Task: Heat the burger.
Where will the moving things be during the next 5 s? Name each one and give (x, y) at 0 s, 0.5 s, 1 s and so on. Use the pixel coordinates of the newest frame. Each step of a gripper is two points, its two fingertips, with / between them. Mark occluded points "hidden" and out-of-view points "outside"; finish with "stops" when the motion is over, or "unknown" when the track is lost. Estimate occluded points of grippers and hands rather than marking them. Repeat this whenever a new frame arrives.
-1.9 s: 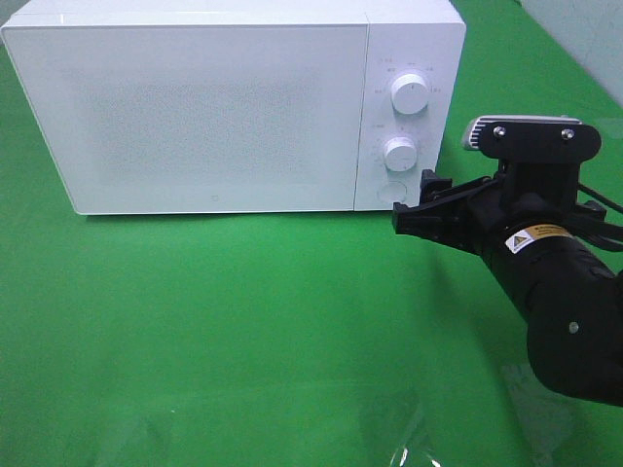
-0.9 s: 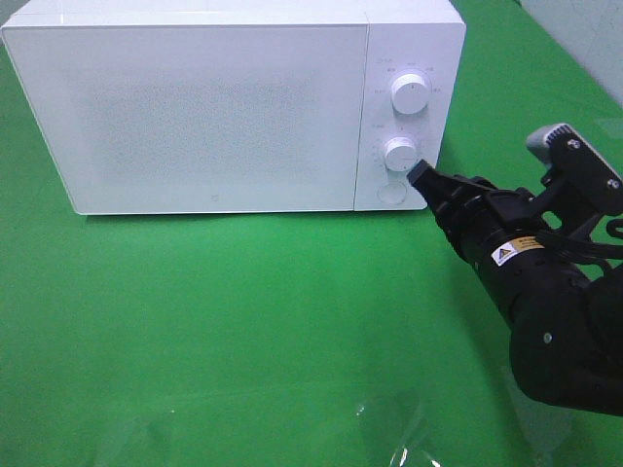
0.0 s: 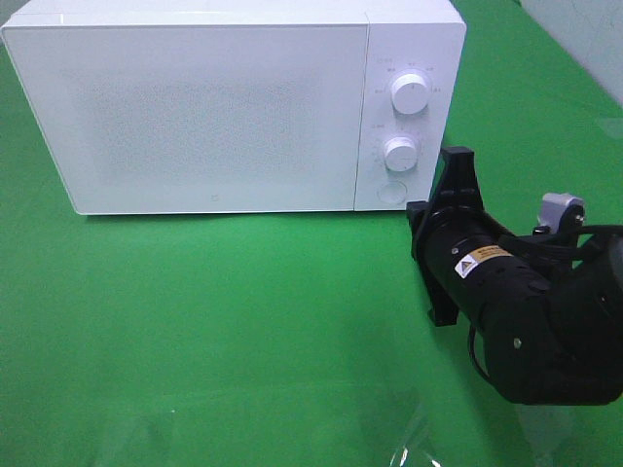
white microwave door: (201, 120) (201, 120) (201, 120) (201, 120) (201, 120) (200, 126) (198, 132) (156, 181) (136, 196) (121, 206) (121, 206)
right gripper: (417, 205)/(417, 212) (410, 198)/(410, 204) (404, 190)/(404, 197) (398, 187)/(398, 194) (392, 187)/(392, 194) (390, 186)/(390, 193) (388, 186)/(388, 193) (388, 186)/(388, 193) (389, 186)/(389, 193) (387, 189)/(387, 196) (381, 197)/(381, 206)

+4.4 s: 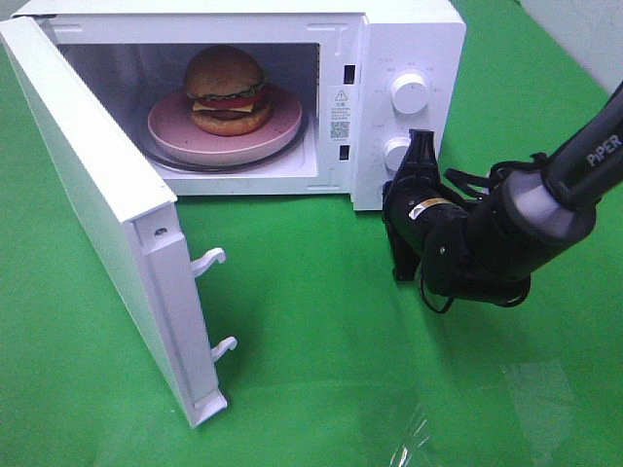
right gripper: (389, 187)/(389, 194) (381, 196)/(382, 203) (385, 198)/(381, 214) (389, 201)/(380, 226) (391, 202)/(380, 238) (381, 182)/(386, 248) (350, 142)/(361, 225) (292, 122)/(307, 198) (254, 125)/(267, 197) (230, 125)/(238, 192) (226, 139)/(231, 180)

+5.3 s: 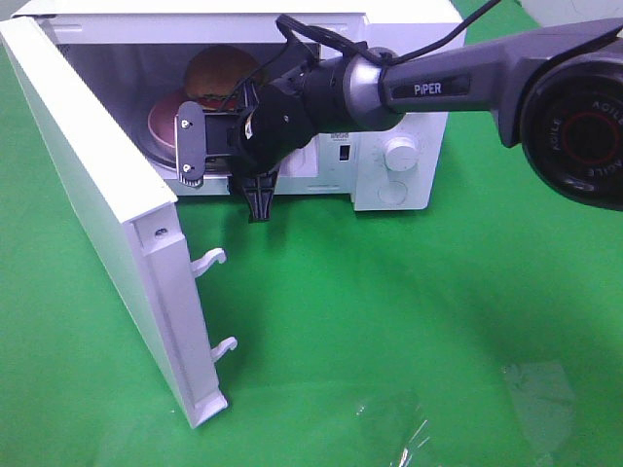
pink plate: (225, 125) (231, 127) (232, 134) (232, 146) (234, 157) (247, 166) (312, 197) (402, 190) (491, 182) (591, 205) (619, 223)
burger: (228, 91) (239, 93) (238, 99) (231, 108) (229, 117) (244, 122) (312, 148) (410, 134) (507, 121) (597, 148) hidden
right gripper: (228, 153)/(231, 171) (228, 158)/(229, 171) (231, 163)/(232, 174) (247, 175)/(249, 185) (265, 188)/(268, 198) (290, 197)/(293, 209) (372, 224)/(376, 236) (474, 219)/(478, 234) (576, 215)/(580, 232) outside outside

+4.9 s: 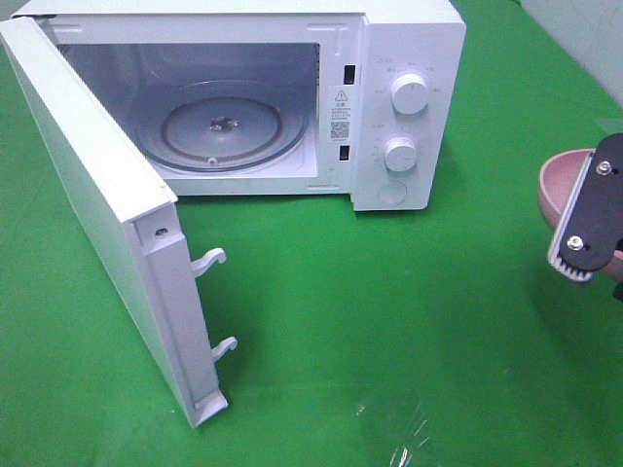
pink plate: (618, 214) (621, 258) (621, 321) (619, 329) stops
right gripper: outside (596, 272)/(594, 285) (601, 328)/(592, 340) (605, 334)/(579, 348) (606, 326)/(549, 344) (608, 326)/(540, 326) outside outside outside outside outside

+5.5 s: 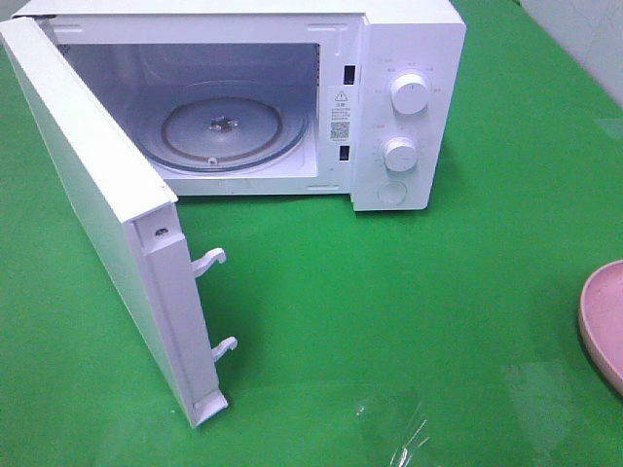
white microwave door: (121, 206) (121, 206) (121, 206) (121, 206) (121, 206) (121, 206) (135, 198) (199, 128) (200, 124) stops
left gripper: outside outside outside outside outside (43, 176)/(56, 228) (78, 173)/(96, 215) (180, 146)/(203, 184) (247, 115)/(275, 147) (290, 111)/(320, 140) (311, 113)/(344, 138)

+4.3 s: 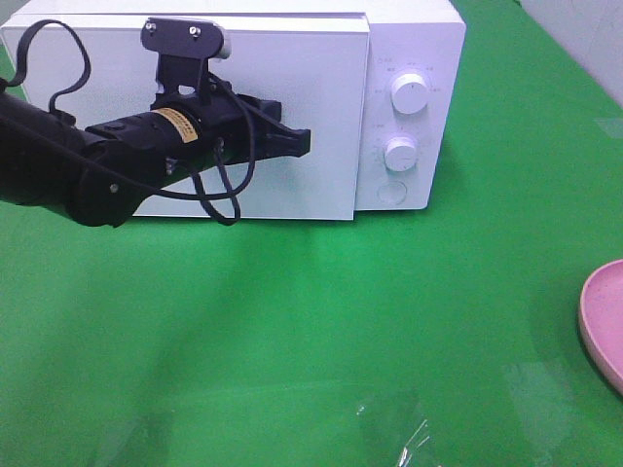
left gripper: (280, 111)/(310, 141) (301, 112)/(333, 139) (326, 113)/(355, 140) (306, 191)/(338, 223) (186, 267)/(267, 297) (38, 230)/(123, 252) outside outside outside outside outside

